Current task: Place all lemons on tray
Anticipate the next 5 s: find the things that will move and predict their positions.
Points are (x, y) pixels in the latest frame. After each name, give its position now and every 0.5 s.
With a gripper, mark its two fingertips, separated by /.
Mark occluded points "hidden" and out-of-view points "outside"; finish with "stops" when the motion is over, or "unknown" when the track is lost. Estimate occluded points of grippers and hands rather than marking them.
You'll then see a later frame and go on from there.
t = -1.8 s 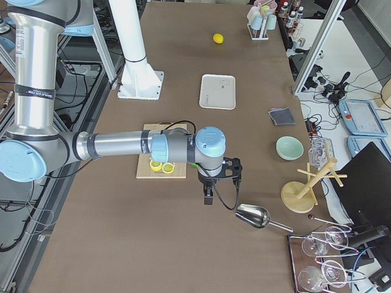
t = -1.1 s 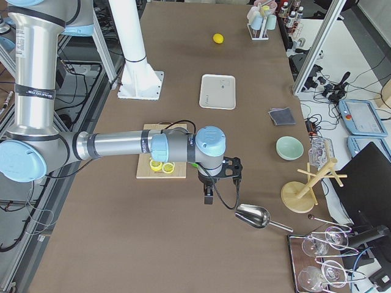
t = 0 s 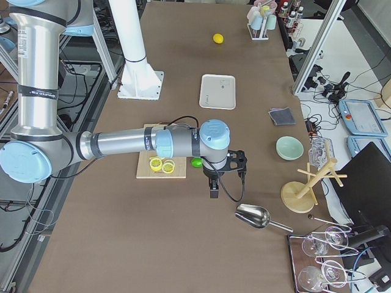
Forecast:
green lime: (198, 162) (198, 162) (198, 162) (198, 162) (198, 162) (198, 162) (198, 157) (199, 152) (199, 147) (208, 129) (212, 120)
robot's left gripper: outside outside (230, 2)/(228, 6) (230, 5)/(229, 9) (231, 5)/(229, 9) (231, 5)/(229, 9) (230, 7)/(228, 11) (228, 11)/(226, 15) (230, 17)/(226, 22) (227, 28)/(220, 32) (224, 37)/(216, 41)
robot's right gripper: (213, 173)/(213, 194) (214, 161)/(215, 182) (213, 158)/(217, 177) (210, 150)/(215, 167) (206, 149)/(210, 164) (201, 151)/(205, 166) (197, 154)/(202, 168) (197, 156)/(199, 166) (199, 142)/(201, 151) (208, 123)/(210, 133) (214, 113)/(215, 122)

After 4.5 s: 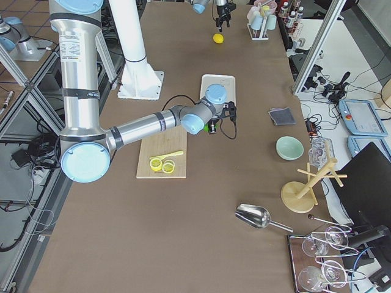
green lime: (209, 127) (212, 119) (215, 112) (217, 106) (219, 101) (221, 97) (219, 94) (220, 95) (221, 97) hidden hidden
robot's left gripper: (227, 29)/(220, 33) (224, 37)/(216, 41) (222, 39)/(215, 42) (219, 42)/(214, 43) (226, 50)/(223, 52) (220, 69)/(218, 72) (221, 77)/(218, 80) (220, 78)/(217, 82) (220, 78)/(218, 82) (224, 74)/(220, 79) (236, 59)/(232, 65)
robot's right gripper: (209, 122)/(210, 132) (215, 112)/(215, 122) (217, 107)/(217, 116) (217, 99)/(217, 108) (219, 95)/(219, 103) (221, 95)/(221, 102) (220, 91)/(219, 98) (219, 94)/(218, 101) (220, 93)/(219, 102) (227, 84)/(225, 96) (236, 87)/(236, 101)

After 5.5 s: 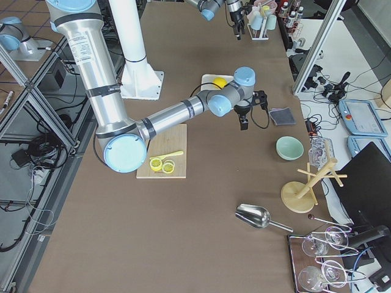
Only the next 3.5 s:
robot's left gripper: (242, 36)/(238, 42) (242, 18)/(239, 23) (234, 2)/(230, 8) outside outside stops
robot's right gripper: (239, 114)/(242, 128) (246, 133)/(251, 149) (245, 161)/(250, 179) (227, 194)/(231, 215) (210, 204)/(211, 227) (214, 201)/(215, 224) (217, 198)/(219, 221) (218, 197)/(220, 220)

